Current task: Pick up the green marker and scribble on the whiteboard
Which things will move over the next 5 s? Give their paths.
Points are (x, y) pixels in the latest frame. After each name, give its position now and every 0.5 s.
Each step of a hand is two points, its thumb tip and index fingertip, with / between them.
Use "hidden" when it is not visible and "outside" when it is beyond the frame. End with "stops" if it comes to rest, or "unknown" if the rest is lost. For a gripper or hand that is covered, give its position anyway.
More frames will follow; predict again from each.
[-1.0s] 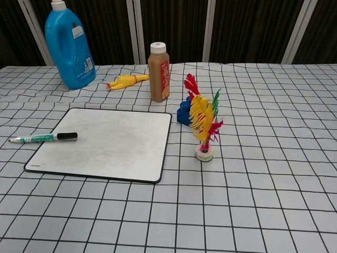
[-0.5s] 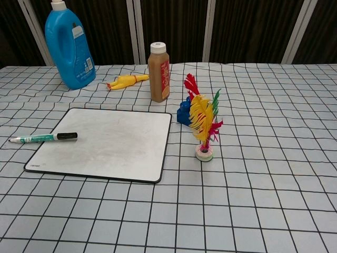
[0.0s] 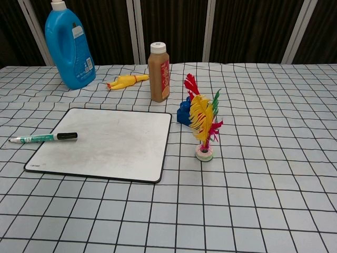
green marker with black cap: (44, 138) (44, 138) (44, 138) (44, 138) (56, 123) (86, 95) (119, 98) (127, 104) (127, 105) (113, 106) (102, 95)
robot hand with orange thumb: outside (9, 128)/(14, 115) (42, 140)/(45, 130) (47, 142)/(50, 132) (61, 127)/(61, 118) (90, 98)/(86, 87) (122, 102)/(118, 90) (130, 107)/(127, 96) (130, 108)/(127, 98) (117, 109)/(113, 99) (106, 98)/(102, 88)

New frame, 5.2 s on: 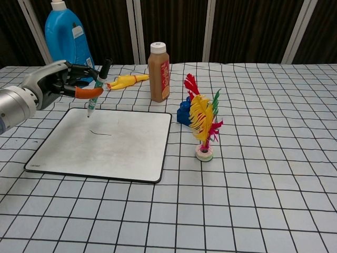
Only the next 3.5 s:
green marker with black cap: (98, 87) (121, 102) (123, 107) (118, 112) (100, 116) (82, 98) (63, 108) (65, 117)
robot hand with orange thumb: (102, 91)/(98, 80) (124, 105)/(120, 95) (127, 109)/(123, 100) (122, 114)/(117, 105) (104, 118)/(100, 109) (86, 101)/(82, 91) (67, 113)/(66, 102) (54, 133)/(53, 121)

